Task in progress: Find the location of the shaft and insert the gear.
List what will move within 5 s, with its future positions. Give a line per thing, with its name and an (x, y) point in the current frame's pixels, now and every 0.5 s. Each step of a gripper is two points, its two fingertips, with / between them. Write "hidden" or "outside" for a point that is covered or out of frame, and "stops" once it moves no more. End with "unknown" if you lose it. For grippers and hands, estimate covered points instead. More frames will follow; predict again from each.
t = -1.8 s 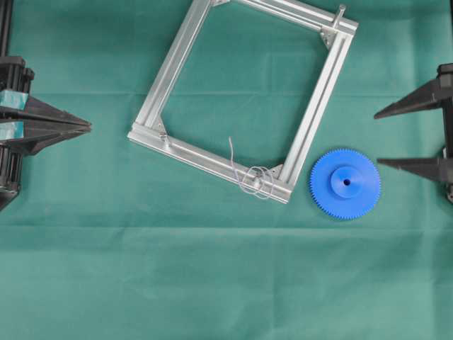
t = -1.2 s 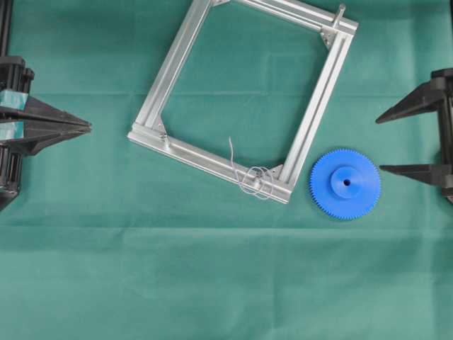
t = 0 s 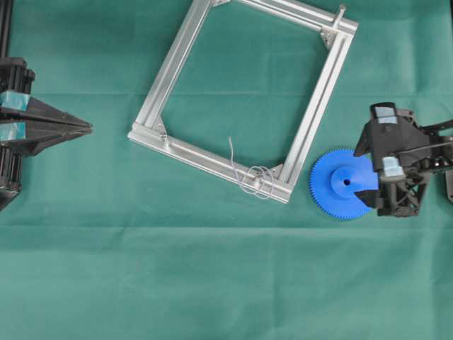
blue plastic gear: (345, 184) (345, 184) (345, 184) (346, 183) (349, 182) (351, 180) (349, 177) (335, 173) (307, 173) (284, 173) (279, 175)
robot's right gripper: (354, 200)/(358, 153) (344, 204)/(348, 159) (341, 206)/(348, 163) (340, 206)/(348, 163) (345, 202)/(350, 169) (346, 200)/(352, 167) (353, 193)/(359, 156) (333, 192)/(339, 155) (299, 191)/(305, 153) (281, 191)/(287, 153) (274, 190)/(281, 154)

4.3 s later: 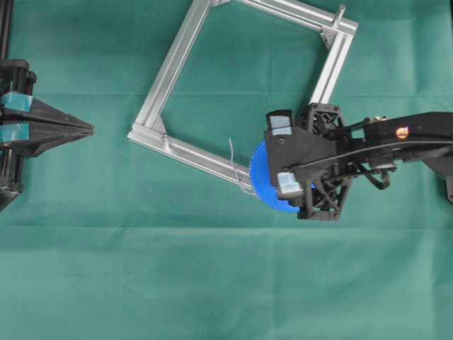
blue plastic gear: (288, 173) (281, 174) (277, 175) (268, 184) (256, 184) (251, 168) (253, 158) (257, 164) (259, 175) stops
robot's right gripper: (285, 191)/(291, 153) (274, 190)/(281, 153) (274, 191)/(281, 154) (266, 201)/(272, 164) (254, 204)/(257, 167) (246, 182)/(251, 145) (252, 170)/(258, 134) (262, 172)/(268, 136) (258, 197)/(264, 161) (258, 197)/(263, 160) (253, 195)/(258, 158)

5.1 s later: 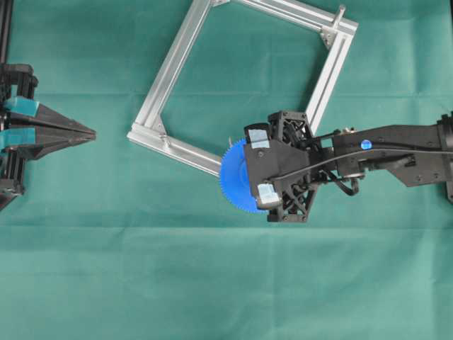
robot's right gripper: (252, 195)/(257, 158) (255, 192)/(261, 156) (257, 192)/(263, 156) (256, 193)/(261, 156) (258, 194)/(264, 158) (259, 195)/(265, 159) (258, 196)/(264, 161) (257, 198)/(263, 163) (256, 198)/(262, 164) (257, 205)/(264, 160) (263, 198)/(270, 151)

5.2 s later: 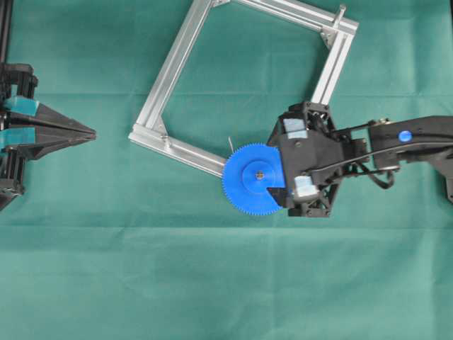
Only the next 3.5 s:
robot's right gripper: (267, 193)/(274, 145) (275, 189)/(281, 139) (300, 188)/(304, 137) (328, 187)/(330, 136) (336, 187)/(338, 137) stops

